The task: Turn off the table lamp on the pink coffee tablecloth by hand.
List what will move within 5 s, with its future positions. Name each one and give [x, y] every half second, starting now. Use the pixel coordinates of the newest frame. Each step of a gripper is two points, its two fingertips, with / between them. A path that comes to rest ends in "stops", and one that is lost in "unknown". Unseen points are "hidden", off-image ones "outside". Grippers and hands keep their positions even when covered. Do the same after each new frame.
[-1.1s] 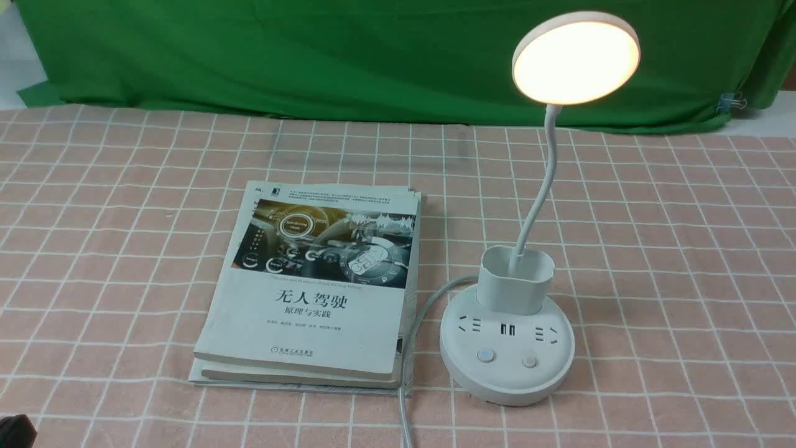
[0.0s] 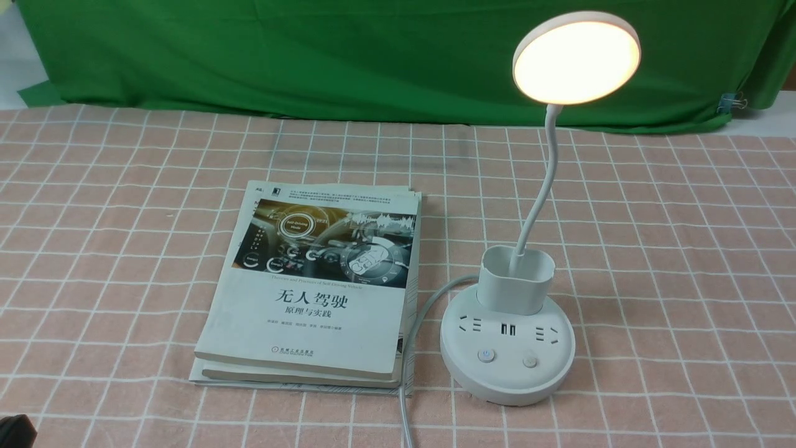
robot's right gripper: outside outside outside outside [702, 322]/[707, 321] [527, 330]/[531, 329] [509, 340]/[512, 338] [510, 322]/[514, 321] [505, 337]/[509, 335] [516, 294]/[520, 293] [508, 333]/[511, 332]

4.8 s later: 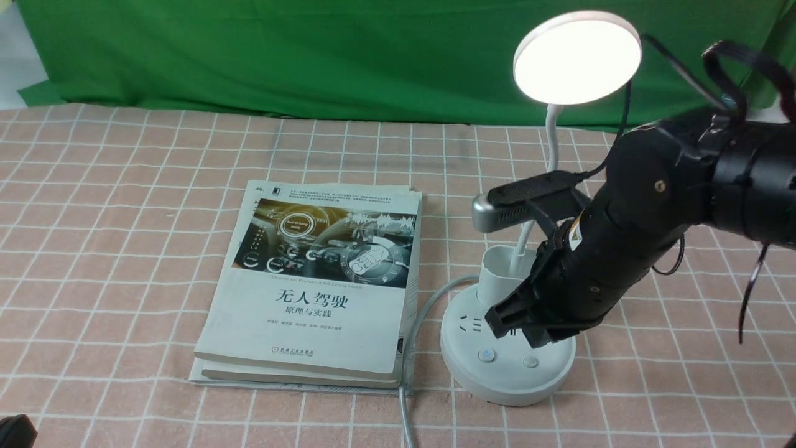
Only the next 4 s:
robot's right gripper: [511, 306]/[515, 305] [508, 334]/[512, 333] [590, 343]/[595, 341] [641, 254]/[645, 252] outside outside outside stops

